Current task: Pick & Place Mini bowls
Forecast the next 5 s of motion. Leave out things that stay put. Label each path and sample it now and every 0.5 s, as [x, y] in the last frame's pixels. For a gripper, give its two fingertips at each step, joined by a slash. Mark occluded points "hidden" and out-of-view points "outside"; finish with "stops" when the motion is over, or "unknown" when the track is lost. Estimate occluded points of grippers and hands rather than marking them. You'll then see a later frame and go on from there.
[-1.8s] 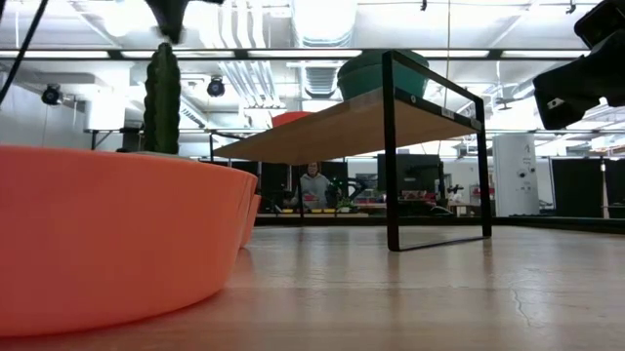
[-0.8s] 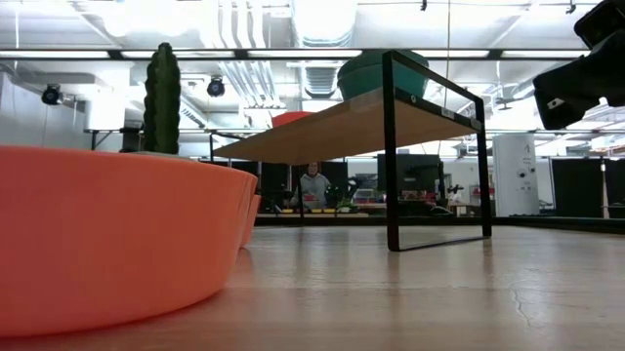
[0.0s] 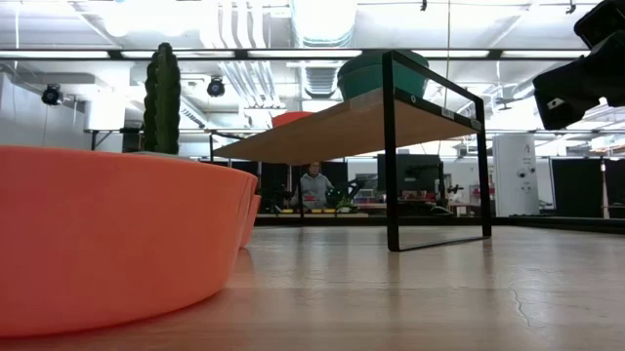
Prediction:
teal mini bowl: hidden hidden hidden [0, 117] [126, 45] [274, 1] [351, 5] [363, 18] [375, 31] [378, 59] [374, 59]
robot's left gripper: outside outside outside outside outside outside outside [357, 9]/[357, 9] [364, 19]/[364, 19] [364, 56]/[363, 56] [361, 54]/[361, 54]

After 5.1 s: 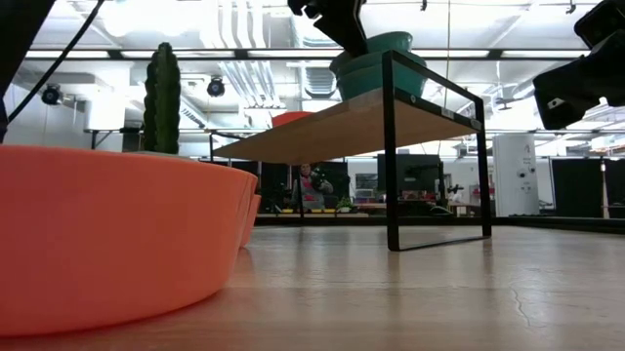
robot's left gripper: [361, 55]/[361, 55] [359, 48]/[359, 48] [361, 48]/[359, 48] [362, 24]/[361, 24] [377, 30]/[377, 30] [368, 24]/[369, 25] [285, 7]/[283, 2] [208, 85]/[202, 80] [165, 150]/[156, 147] [158, 183]/[149, 182] [162, 188]/[161, 188]

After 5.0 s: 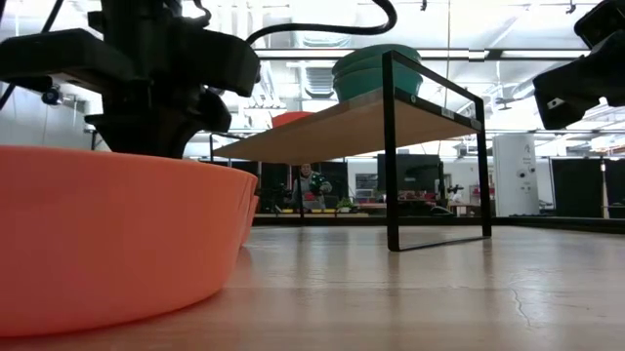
orange mini bowl: [191, 218] [162, 162] [223, 48] [280, 57] [299, 94] [296, 116] [292, 119] stops
robot's left gripper: [162, 188]/[161, 188] [140, 123]/[140, 123] [215, 19]/[215, 18] [280, 35]/[280, 35] [287, 94]/[287, 94] [289, 107]/[289, 107] [288, 107]/[287, 106] [277, 79]/[277, 74] [270, 5]/outside outside outside

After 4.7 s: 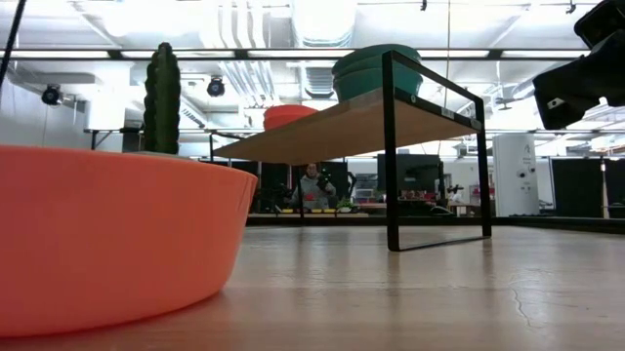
orange mini bowl: [93, 238] [93, 238] [93, 235] [93, 231] [86, 240] [89, 240] [131, 135] [174, 31] [243, 0] [288, 19] [296, 59]
robot's left gripper: outside outside outside outside outside outside outside outside outside outside [291, 55]/[291, 55]

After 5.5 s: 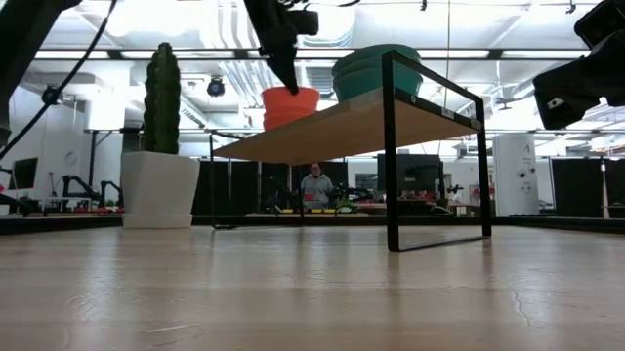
orange mini bowl: [290, 103] [294, 108] [288, 116] [284, 121] stops
robot's left gripper: [292, 95]/[292, 95] [294, 96]/[294, 96] [290, 110]/[290, 109] [292, 93]/[293, 90] [281, 49]/[281, 49] [225, 39]/[225, 39] [169, 63]/[169, 63] [163, 91]/[163, 91] [158, 98]/[158, 98] stops

